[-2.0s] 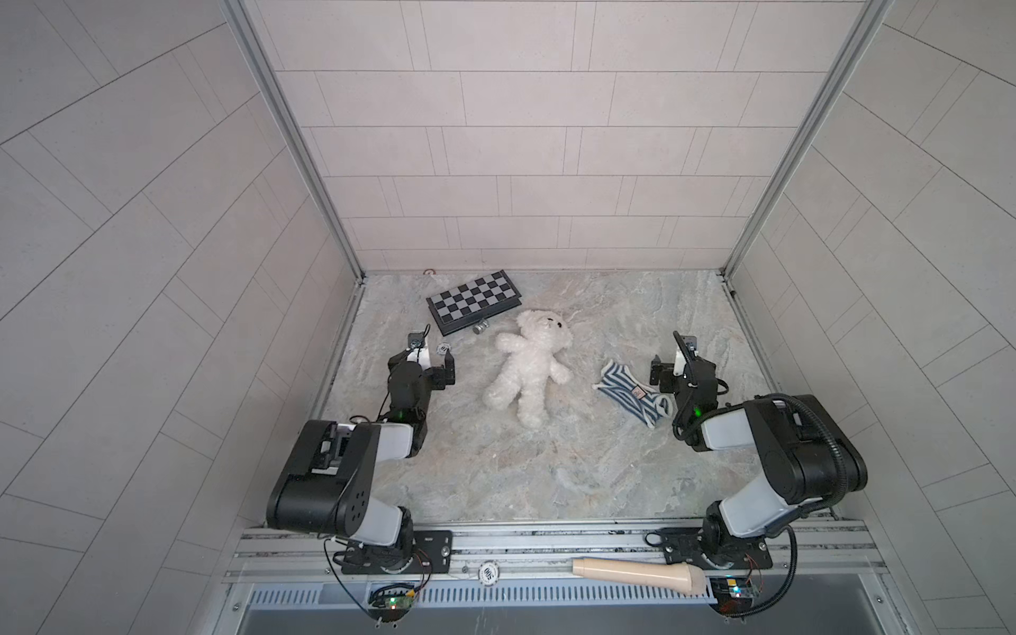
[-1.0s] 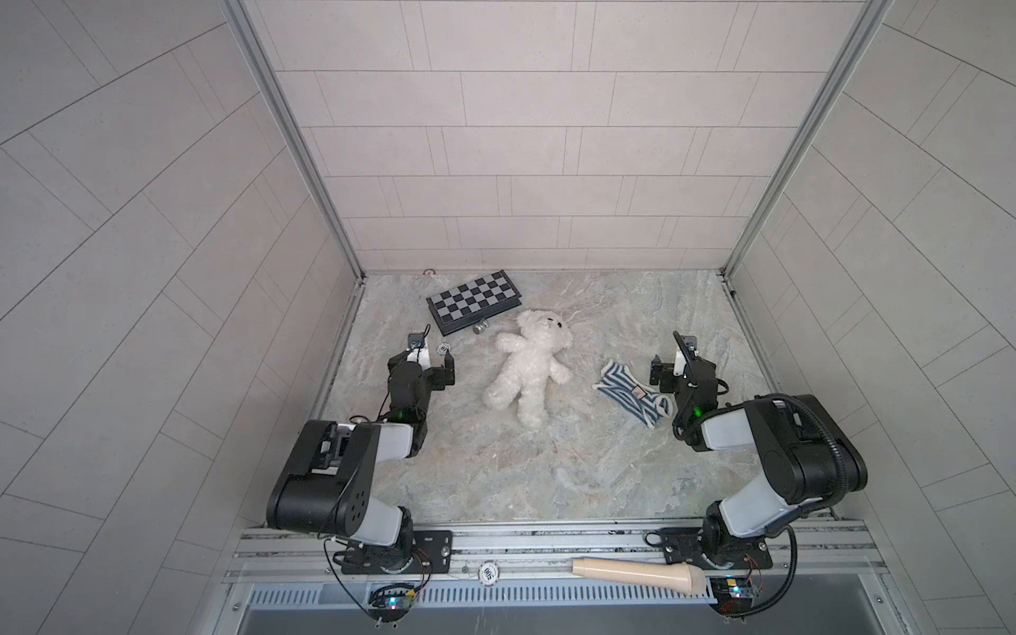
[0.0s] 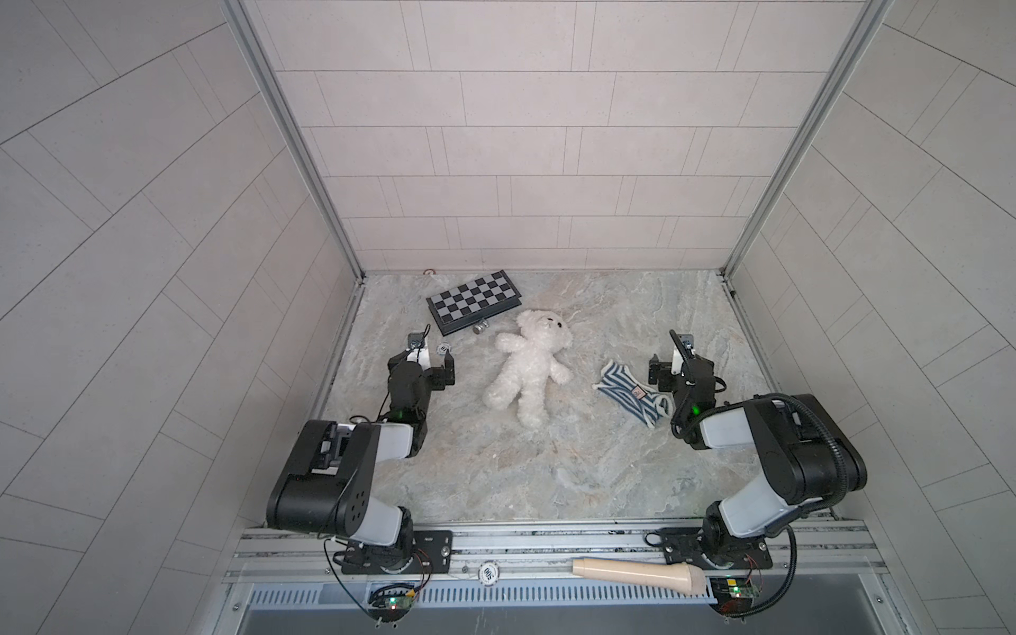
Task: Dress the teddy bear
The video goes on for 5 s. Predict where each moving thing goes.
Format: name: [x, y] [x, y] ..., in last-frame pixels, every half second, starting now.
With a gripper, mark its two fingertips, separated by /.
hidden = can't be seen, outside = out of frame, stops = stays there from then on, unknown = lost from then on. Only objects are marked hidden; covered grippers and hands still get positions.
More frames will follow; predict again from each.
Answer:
white teddy bear: [530, 365] [530, 365] [530, 365] [530, 365] [530, 365] [528, 366] [525, 370] [521, 380] [524, 398] [526, 415] [529, 430]
left gripper: [406, 354]/[449, 352] [401, 350]/[446, 349] [412, 339]/[457, 337] [468, 335]/[508, 334] [517, 349]/[557, 357] [517, 358]/[552, 367] [514, 366]/[545, 376] [509, 375]/[536, 384] [519, 387]/[545, 398] [528, 399]/[553, 411] [536, 409]/[560, 422]
right gripper: [654, 356]/[695, 356] [657, 353]/[698, 353] [663, 350]/[705, 351] [645, 367]/[685, 366] [625, 386]/[660, 383] [624, 388]/[659, 385] stops

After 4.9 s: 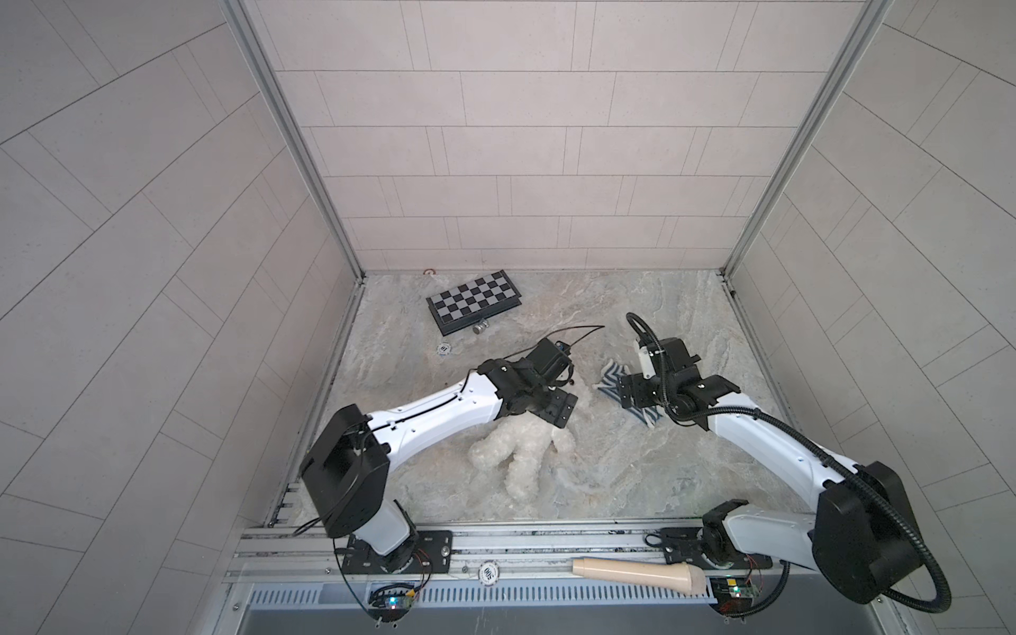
white teddy bear: [529, 430] [528, 428] [527, 425] [522, 428] [518, 431] [513, 433] [511, 433] [510, 437] [508, 449] [511, 460] [515, 468]
blue and white striped sweater: [632, 394] [632, 394] [632, 394] [632, 394] [633, 395] [633, 395] [630, 395] [614, 397] [604, 400] [594, 402] [583, 400]
left gripper: [537, 410]/[560, 422] [533, 409]/[555, 420] [529, 408]/[549, 418] [523, 410]/[542, 420] [517, 412]/[534, 422] [511, 414]/[527, 424] [510, 414]/[525, 424] [506, 418]/[522, 427] [509, 428]/[525, 438] [519, 438]/[533, 447] [529, 450]/[540, 459]
right gripper: [621, 392]/[656, 389] [618, 395]/[651, 390] [616, 398]/[646, 391] [617, 398]/[643, 391] [619, 398]/[640, 392] [621, 398]/[637, 392] [621, 398]/[629, 394] [606, 400]/[613, 397] [599, 400]/[606, 398] [592, 398]/[598, 396] [585, 393]/[591, 394]

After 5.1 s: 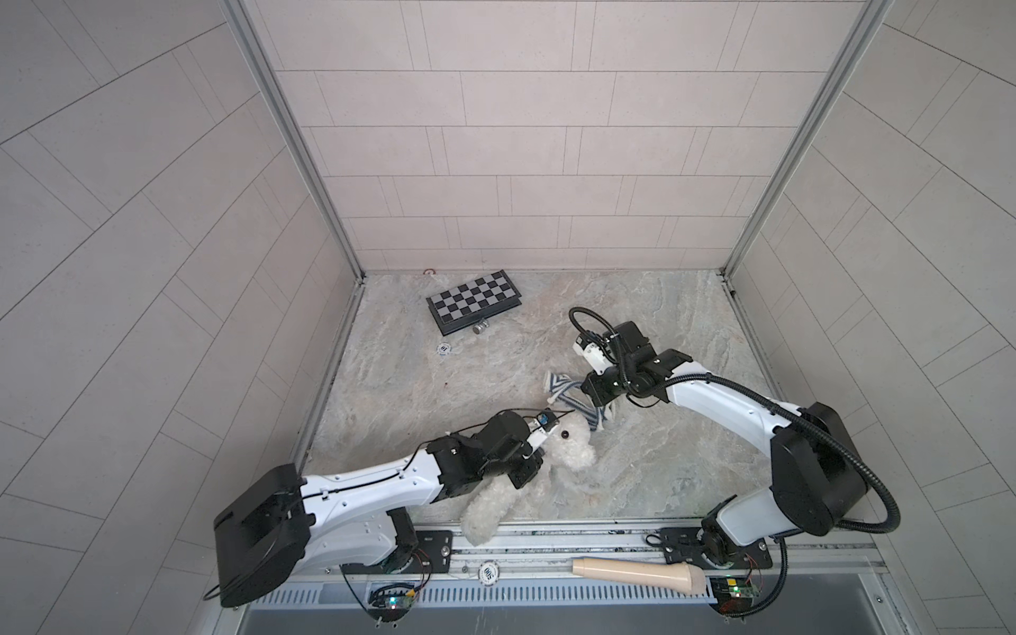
white teddy bear: [516, 470] [518, 465] [519, 457] [514, 448] [506, 437] [496, 427] [491, 424] stops
blue and white striped sweater: [581, 400] [573, 392] [567, 382] [560, 374] [551, 367] [538, 363] [525, 365] stops
left gripper: [530, 452]/[541, 462] [532, 448]/[543, 457] [532, 437]/[544, 447] [527, 427]/[540, 436] [518, 417]/[533, 425] [506, 410]/[522, 416] [492, 406]/[510, 411] [486, 401]/[504, 406] stops
right gripper: [584, 392]/[589, 394] [576, 391]/[581, 392] [573, 392]/[578, 393] [566, 392]/[571, 394] [556, 392]/[561, 393] [543, 393]/[547, 394] [530, 398]/[533, 400] [526, 393]/[529, 395] [531, 373]/[534, 375] [536, 353]/[539, 356] [530, 348]/[533, 352]

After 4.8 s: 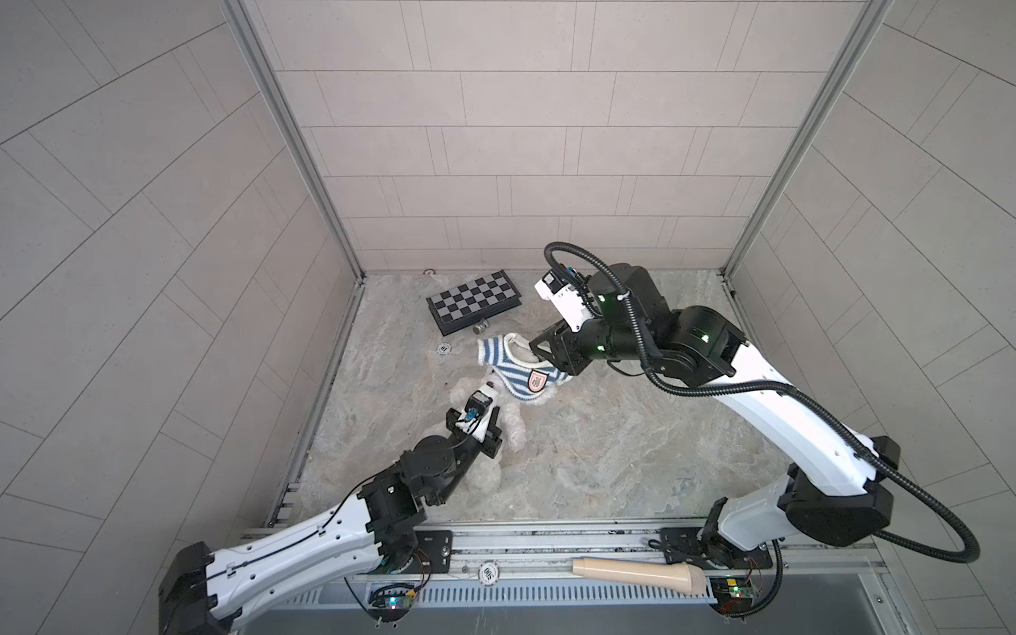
white teddy bear: [489, 416] [491, 416] [491, 416] [491, 417] [492, 418] [494, 418] [498, 419] [511, 413] [526, 391] [536, 383] [538, 380]
blue and white striped sweater: [522, 365] [525, 369] [525, 372] [524, 373] [522, 373] [524, 373] [526, 376] [534, 378] [550, 358] [555, 359] [557, 361]
left gripper: [481, 400]/[498, 406] [484, 400]/[502, 408] [484, 400]/[502, 408] [486, 403]/[503, 411] [487, 405]/[503, 413] [489, 405]/[505, 413] [492, 404]/[509, 413] [496, 399]/[532, 416] [503, 386]/[525, 397] [521, 365]/[526, 369] [532, 363]/[535, 367]
right gripper: [530, 344]/[533, 348] [528, 356]/[531, 360] [520, 369]/[524, 372] [517, 372]/[520, 375] [514, 373]/[518, 376] [516, 372]/[519, 375] [520, 373]/[523, 376] [532, 376]/[535, 379] [553, 360]/[556, 364] [561, 362]/[565, 365] [565, 364]/[567, 367]

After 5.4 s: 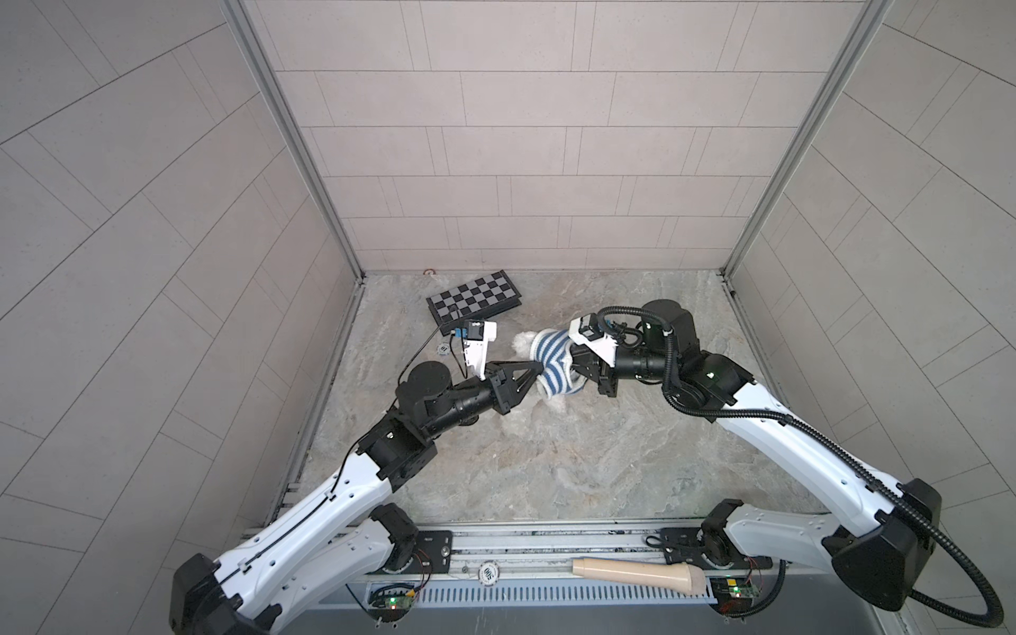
white teddy bear: [540, 378] [541, 378] [544, 382] [547, 386] [551, 391] [554, 396] stops
blue and white striped sweater: [559, 362] [562, 365] [563, 369] [564, 374] [565, 380] stops
left gripper: [540, 364]/[541, 368] [537, 364]/[538, 368] [542, 367]/[543, 372] [537, 368]/[539, 373] [530, 367]/[531, 372] [524, 368]/[525, 373] [522, 375]/[524, 380] [521, 383]/[523, 387] [521, 386]/[523, 393] [522, 388]/[523, 399] [522, 391]/[524, 405]
right gripper: [567, 364]/[568, 367] [570, 365]/[571, 368] [573, 368]/[574, 371] [576, 377]/[577, 380] [579, 387]/[580, 390] [581, 396]/[582, 399] [579, 399]/[581, 402] [578, 403]/[580, 406] [578, 400]/[580, 403] stops

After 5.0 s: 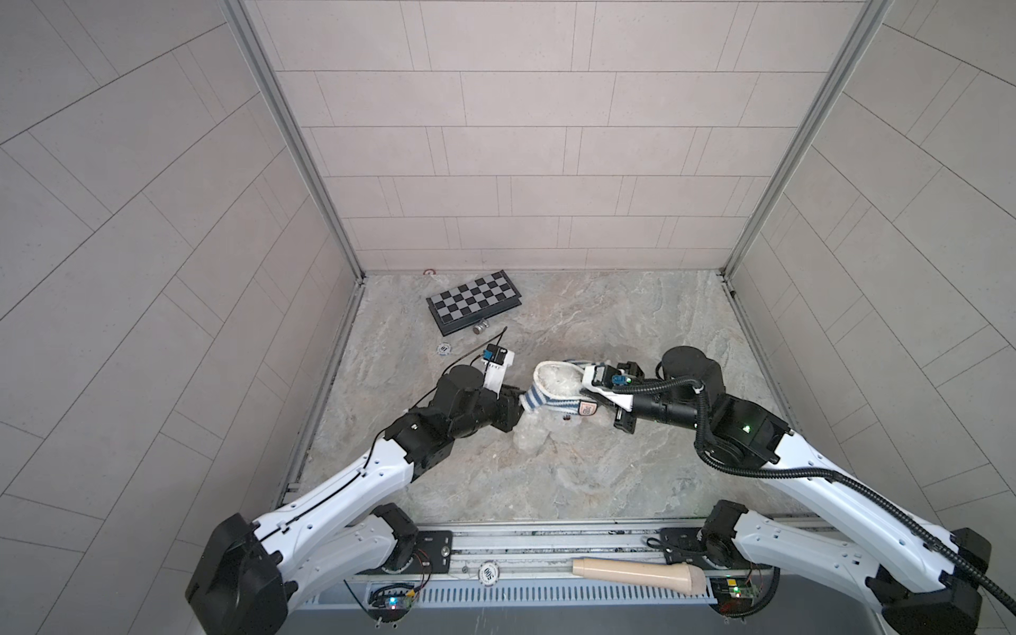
left gripper: [522, 391]/[524, 405] [517, 395]/[526, 407] [516, 391]/[532, 402] [524, 371]/[541, 389] [539, 375]/[554, 396] [559, 371]/[572, 396] [566, 378]/[577, 402] [564, 387]/[574, 407] [562, 392]/[570, 405] [555, 393]/[561, 403] [551, 394]/[556, 402]

